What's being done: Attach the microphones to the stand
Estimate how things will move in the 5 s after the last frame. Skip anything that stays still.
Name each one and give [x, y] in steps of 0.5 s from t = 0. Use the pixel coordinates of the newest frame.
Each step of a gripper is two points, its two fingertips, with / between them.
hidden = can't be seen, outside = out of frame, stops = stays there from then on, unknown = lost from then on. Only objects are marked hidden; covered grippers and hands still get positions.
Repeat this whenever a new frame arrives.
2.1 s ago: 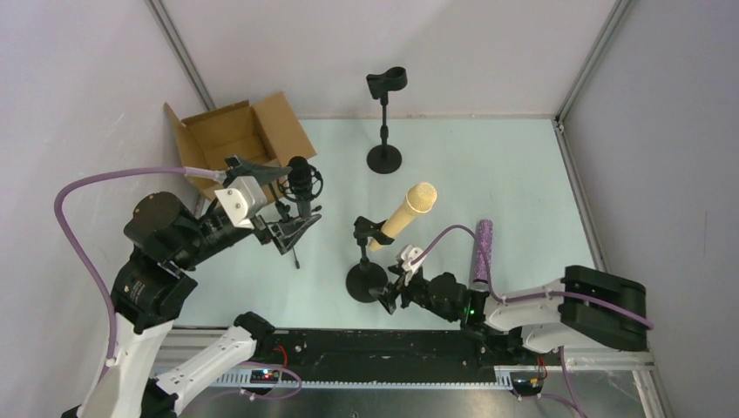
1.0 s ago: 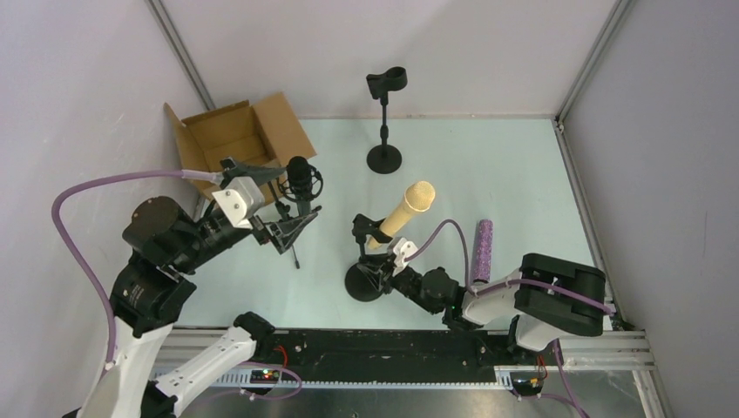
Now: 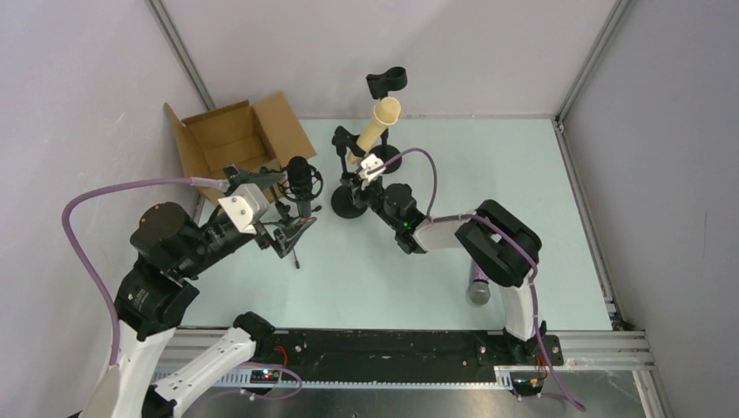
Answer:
cream microphone: [376, 126] [370, 110] stops
black round-base stand with ring clamp: [386, 120] [386, 120] [386, 120] [386, 120] [386, 120] [386, 120] [386, 120] [387, 121] [402, 134] [416, 175] [395, 231]
robot's right gripper: [343, 177]/[349, 172] [338, 165]/[343, 161] [334, 167]/[345, 159] [341, 186]/[367, 171] [410, 147]/[435, 148] [411, 72]/[421, 86] [388, 70]/[397, 84] [387, 73]/[392, 80] [403, 90]/[408, 97] [415, 135]/[419, 141] [394, 186]/[398, 194]

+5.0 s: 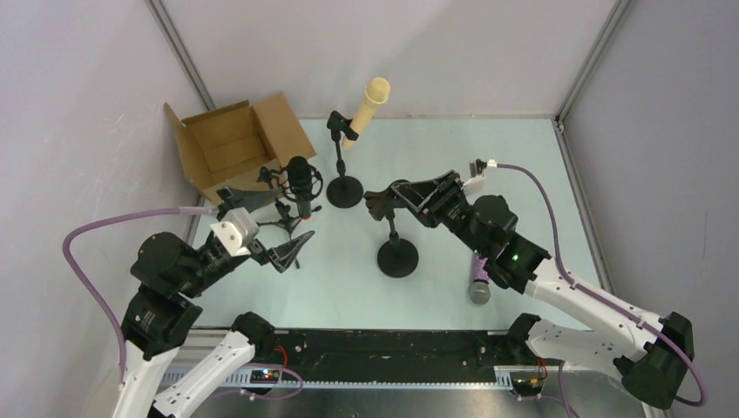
purple glitter microphone: [482, 262] [482, 262] [482, 262] [482, 262] [482, 262] [479, 261] [476, 238] [455, 200] [376, 219] [356, 234] [354, 233]
robot's left gripper: [285, 190]/[314, 227] [288, 190]/[317, 229] [289, 190]/[317, 228] [293, 191]/[320, 231] [293, 192]/[319, 232] [293, 192]/[319, 232] [291, 190]/[315, 238] [301, 190]/[319, 227] [327, 206]/[331, 218] [346, 199]/[343, 209] [344, 194]/[344, 200]
robot's right gripper: [395, 184]/[399, 192] [402, 181]/[406, 200] [433, 182]/[448, 202] [483, 229]/[512, 249] [474, 251]/[503, 265] [472, 261]/[486, 266] [466, 229]/[479, 233] [444, 201]/[451, 200] [365, 221]/[370, 224] [345, 239]/[349, 242] [343, 240]/[347, 242]

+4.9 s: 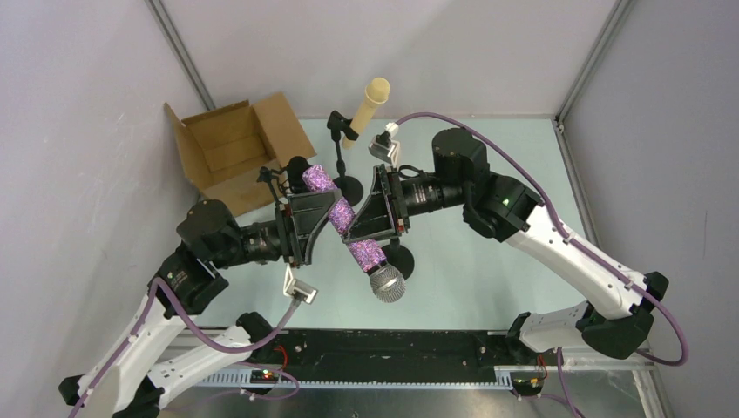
purple glitter microphone: [354, 234] [354, 228] [350, 225] [342, 184] [342, 129] [363, 129] [374, 141] [382, 145] [405, 141] [424, 135] [425, 135]
robot's left gripper: [344, 194]/[344, 201] [345, 187]/[345, 193] [341, 190]/[343, 197] [326, 147]/[337, 163] [328, 127]/[343, 146] [366, 152]/[374, 172] [374, 168]/[379, 189] [380, 176]/[385, 197] [367, 162]/[382, 211] [369, 180]/[384, 217] [382, 189]/[392, 226]
robot's right gripper: [344, 239]/[348, 241] [342, 233]/[345, 236] [354, 181]/[361, 186] [442, 119]/[468, 104] [426, 159]/[445, 128] [412, 178]/[406, 121] [378, 184]/[370, 131] [366, 172]/[361, 150] [395, 147]/[395, 128] [413, 144]/[420, 128] [410, 143]/[419, 128]

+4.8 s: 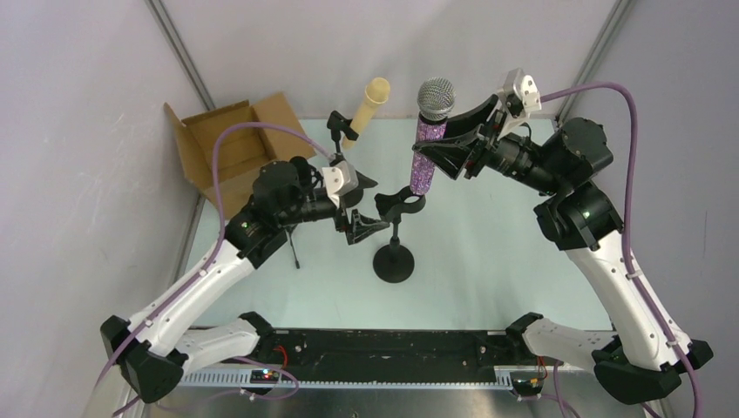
purple glitter microphone: [430, 134] [421, 136] [409, 143] [403, 147] [404, 146] [405, 147] [406, 148] [406, 148] [409, 150] [410, 174] [410, 177]
robot's left gripper: [378, 186]/[389, 223] [383, 189]/[392, 224] [382, 184]/[392, 219] [383, 189]/[392, 222] [387, 196]/[392, 218] [388, 196]/[394, 220] [387, 187]/[397, 224] [389, 189]/[398, 224] [394, 204]/[396, 214] [391, 200]/[395, 217] [388, 191]/[396, 220]
robot's right gripper: [416, 141]/[425, 125] [406, 144]/[415, 129] [396, 152]/[406, 137] [391, 153]/[401, 138] [392, 152]/[401, 137] [395, 154]/[405, 139] [394, 155]/[404, 140] [395, 155]/[405, 140] [396, 157]/[406, 141] [400, 183]/[410, 169] [401, 182]/[412, 169]

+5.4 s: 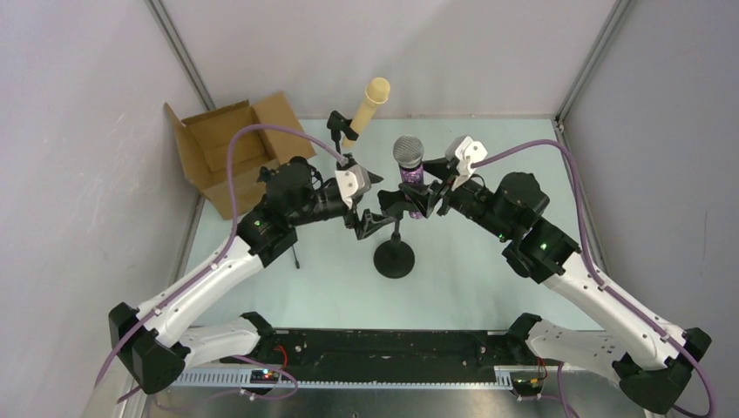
black round-base stand with ring clamp: [397, 234] [397, 234] [397, 234] [397, 234] [397, 234] [397, 234] [397, 234] [397, 235] [403, 224] [423, 187] [437, 155]
purple glitter microphone: [411, 174] [409, 172] [409, 172] [409, 172] [409, 172] [409, 172] [409, 172] [408, 173] [413, 159] [435, 118] [454, 93]
robot's left gripper: [384, 181]/[396, 217] [373, 160]/[391, 198] [332, 131]/[360, 163] [269, 134]/[305, 154] [237, 145]/[277, 158] [237, 159]/[275, 172] [240, 157]/[278, 170] stops
robot's right gripper: [401, 183]/[418, 163] [407, 188]/[436, 156] [433, 191]/[465, 162] [442, 189]/[476, 166] [435, 210]/[464, 185] [426, 209]/[443, 181] [409, 203]/[419, 173] [397, 207]/[401, 188] [401, 197]/[409, 179] [424, 141]/[442, 131] [444, 112]/[464, 108]

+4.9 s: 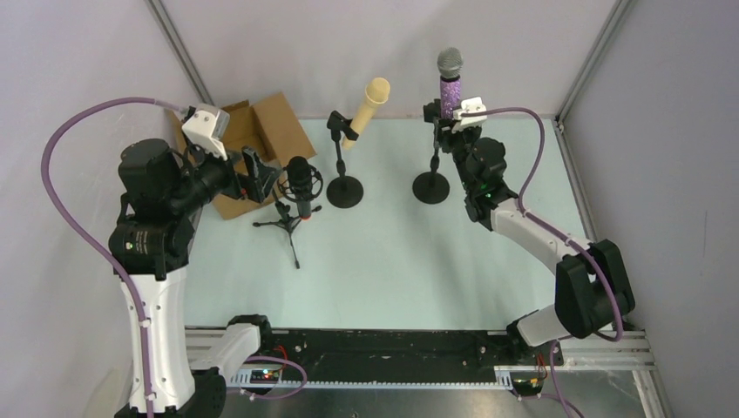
black microphone with shock-mount tripod: [296, 199] [296, 199] [296, 199] [296, 199] [296, 199] [296, 199] [296, 199] [296, 199] [295, 199] [319, 193] [317, 199]
robot's right gripper: [438, 115]/[458, 111] [445, 106]/[472, 103] [447, 98]/[485, 98] [478, 106]/[520, 112] [439, 162]/[477, 156] [337, 204]/[359, 189] [314, 185]/[329, 177] [315, 186]/[326, 183] [314, 184]/[316, 183] [339, 170]/[341, 169] [325, 179]/[326, 179]

